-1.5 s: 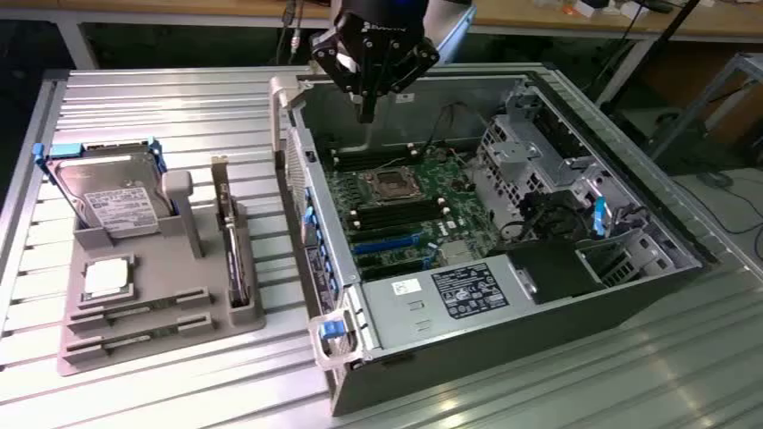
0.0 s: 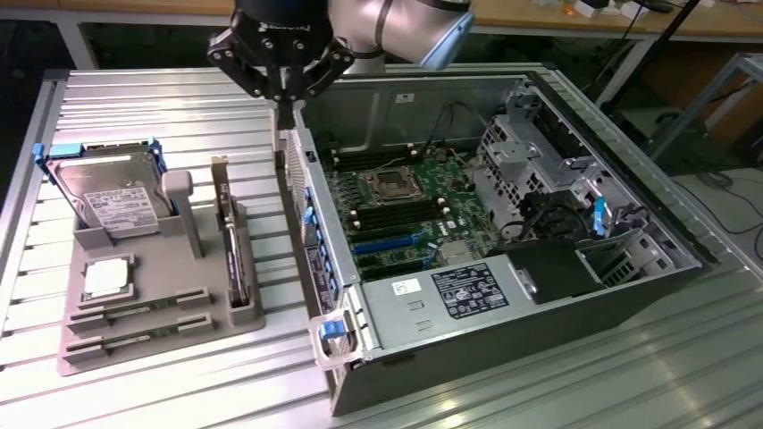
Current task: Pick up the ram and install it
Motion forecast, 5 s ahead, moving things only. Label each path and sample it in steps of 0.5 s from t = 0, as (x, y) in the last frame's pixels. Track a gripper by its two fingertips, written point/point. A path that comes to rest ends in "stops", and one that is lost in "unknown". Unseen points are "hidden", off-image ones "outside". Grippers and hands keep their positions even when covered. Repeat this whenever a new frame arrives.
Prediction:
gripper: (289, 123)/(289, 123) (254, 129)/(253, 129) (228, 142)/(228, 142) (196, 156)/(196, 156) (156, 169)/(156, 169) (117, 180)/(116, 180) (105, 183)/(105, 183) (105, 183)/(105, 183) (105, 183)/(105, 183) (108, 188)/(107, 188) (115, 202)/(114, 202)

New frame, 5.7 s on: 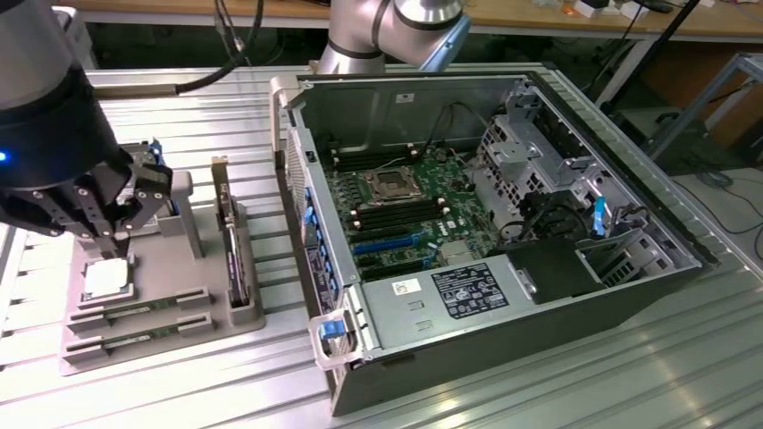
gripper: (121, 248)/(121, 248) (123, 261)/(123, 261) (132, 268)/(122, 271) (144, 270)/(114, 282) (146, 277)/(119, 293) (147, 281)/(122, 298) (147, 284)/(124, 303) (148, 288)/(127, 308) (148, 291)/(130, 312) (148, 296)/(133, 318) (148, 299)/(135, 321)

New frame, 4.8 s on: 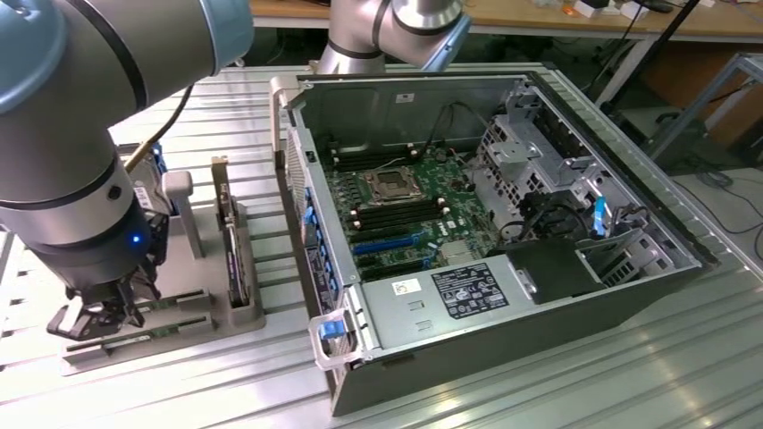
gripper: (148, 298)/(135, 320) (149, 302)/(137, 325) (150, 312)/(139, 335) (149, 314)/(141, 337) (148, 316)/(142, 339) (147, 320)/(146, 342) (147, 323)/(148, 345) (148, 324)/(149, 346) (149, 328)/(149, 343) (149, 334)/(149, 337) (147, 331)/(147, 334)

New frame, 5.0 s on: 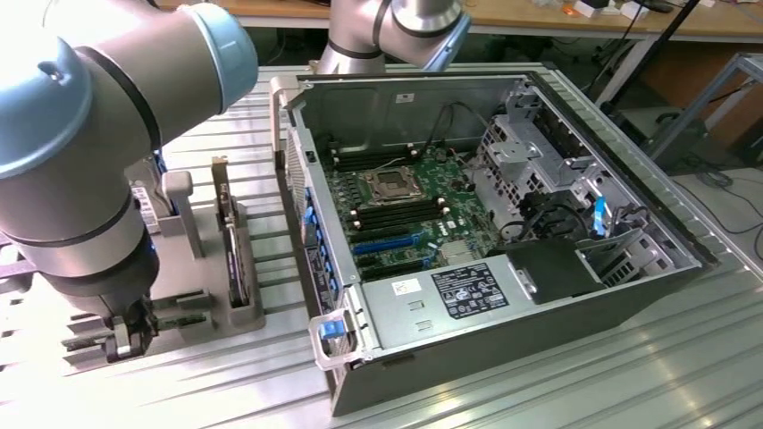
green RAM stick: (136, 332) (131, 324) (132, 311) (143, 293) (154, 274) (169, 256) (206, 239) (242, 228) (277, 220) (307, 211) (331, 199)
gripper: (147, 331)/(147, 334) (140, 321)/(140, 325) (131, 309)/(131, 313) (122, 291)/(122, 295) (147, 273)/(148, 276) (177, 262)/(177, 265) (215, 241)/(216, 244) (248, 229)/(249, 233) (279, 222)/(280, 225) (321, 214)/(323, 217) (350, 208)/(351, 211)

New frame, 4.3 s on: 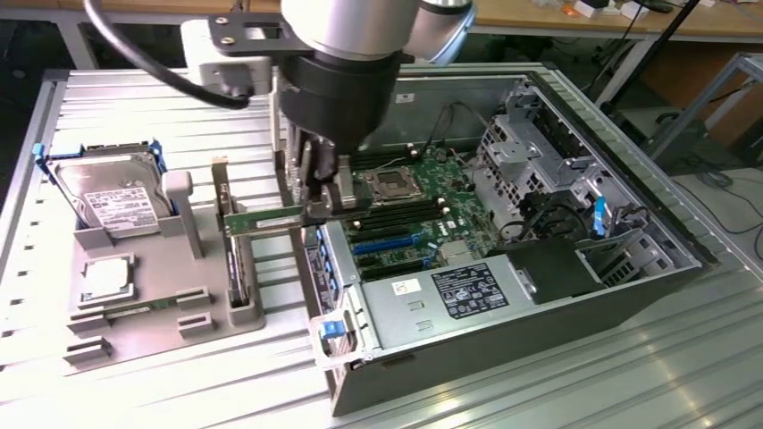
green RAM stick: (298, 216) (321, 204) (345, 192) (368, 181) (391, 169) (401, 161) (408, 155) (415, 148) (422, 141) stops
gripper: (308, 217)/(309, 220) (338, 211)/(339, 214) (367, 199)/(368, 202) (380, 182)/(381, 185) (395, 171)/(397, 174) (408, 163)/(409, 166) (419, 154)/(420, 156) (426, 140)/(427, 142) stops

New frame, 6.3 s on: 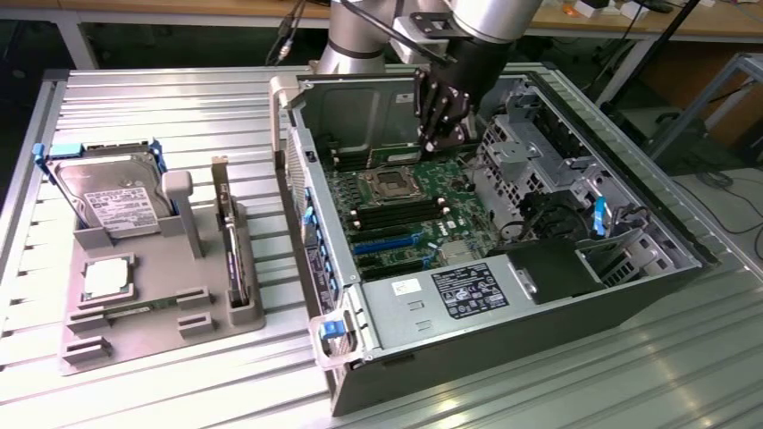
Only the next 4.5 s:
green RAM stick: (422, 153) (419, 157) (417, 163) (414, 172) (412, 181) (411, 187) (409, 198) (407, 205) (405, 209) (405, 211)
gripper: (421, 154)/(422, 156) (418, 159)/(420, 161) (416, 165)/(417, 167) (413, 176)/(414, 178) (412, 182)/(413, 184) (413, 188)/(413, 190) (411, 198)/(412, 200) (409, 207)/(410, 209) stops

